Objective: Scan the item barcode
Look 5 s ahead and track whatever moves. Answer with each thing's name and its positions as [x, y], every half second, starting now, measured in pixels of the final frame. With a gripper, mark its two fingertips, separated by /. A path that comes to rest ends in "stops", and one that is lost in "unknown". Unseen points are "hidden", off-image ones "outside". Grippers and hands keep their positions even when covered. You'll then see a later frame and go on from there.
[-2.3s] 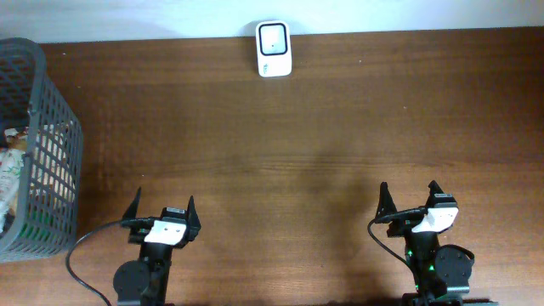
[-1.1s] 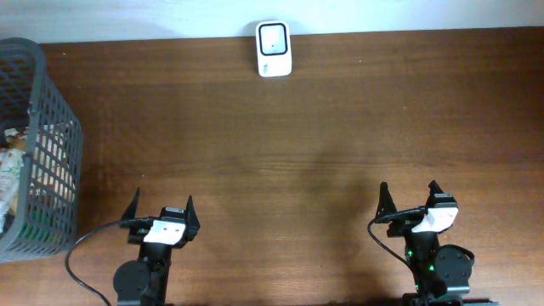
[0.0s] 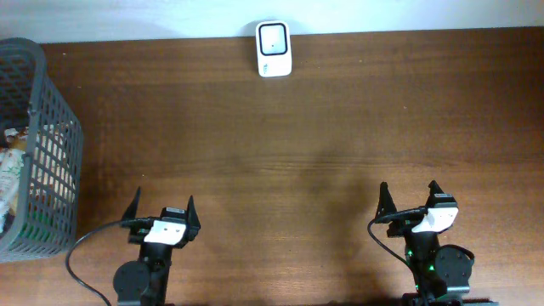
white tube with gold cap: [8, 183] [8, 183] [8, 183] [8, 183] [8, 183] [8, 183] hidden hidden hidden hidden [1, 143]
robot's left gripper: [142, 190]/[189, 198] [145, 186]/[192, 195] [142, 148]/[191, 164] [155, 102]/[200, 121] [103, 70]/[155, 73] outside outside outside/[25, 165] outside/[15, 169] outside/[1, 165] outside

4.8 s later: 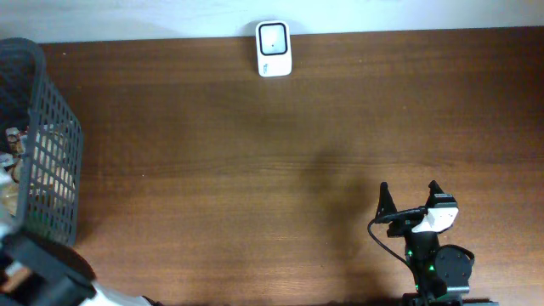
white tube with gold cap: [2, 178] [41, 105] [143, 82] [232, 100] [256, 125] [274, 156] [289, 168] stops
robot's left gripper: outside outside [155, 52]/[157, 52] [245, 89]/[246, 89] [255, 109]/[256, 109] [279, 145]/[280, 145] [267, 135]/[305, 135] [91, 65]/[135, 41] outside/[7, 133] outside/[12, 183] [3, 228]/[29, 189]

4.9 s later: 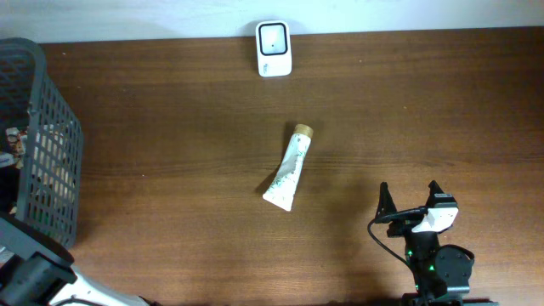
beige and brown food pouch: [32, 167] [32, 161] [32, 157] [32, 153] [31, 151] [12, 125] [5, 108] [68, 96] [180, 112] [221, 141] [236, 153]
robot's left gripper: [3, 230]/[28, 192] [15, 212]/[36, 175] [17, 195]/[35, 159] [23, 170]/[28, 159] [29, 160]/[30, 158] outside outside [35, 90]/[36, 90] [196, 120]/[197, 119] [226, 138]/[229, 138] [195, 157]/[228, 146]

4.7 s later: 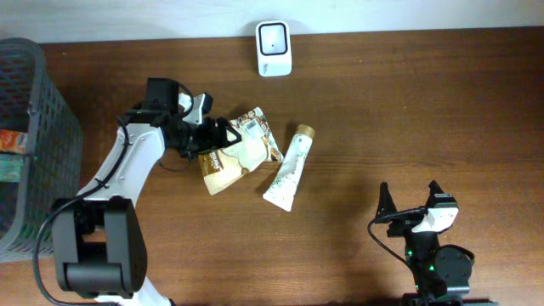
robot's left gripper: [215, 145]/[239, 137] [166, 165]/[202, 153] [130, 98]/[170, 87] outside/[30, 88] outside/[8, 180] [12, 250]/[36, 207] [19, 248]/[39, 213] [26, 250]/[45, 216] [26, 245]/[41, 218] [16, 222]/[29, 195] outside

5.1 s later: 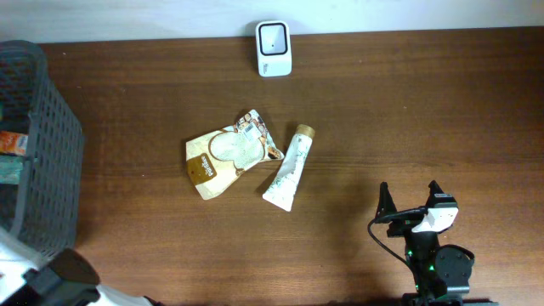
small jar with green lid: hidden hidden hidden [331, 141] [324, 154] stops
robot's left gripper: outside [143, 71]/[174, 60] [283, 84]/[309, 88] [322, 127]/[345, 139] [317, 140]/[345, 153] [316, 115]/[353, 132] [80, 34]/[131, 18] outside outside/[5, 151] outside/[14, 153] outside/[15, 156]

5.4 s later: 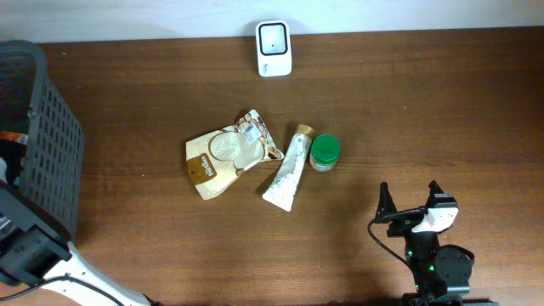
teal packet: hidden hidden hidden hidden [211, 96] [278, 122] [283, 134] stops
robot's left gripper: outside/[13, 157] [6, 177]/[10, 168] outside [43, 94]/[49, 87] [229, 114]/[236, 114] [276, 128]/[283, 129] [270, 135]/[294, 140] [239, 93]/[264, 94] [11, 81]/[38, 57] outside/[14, 117] outside/[16, 122]

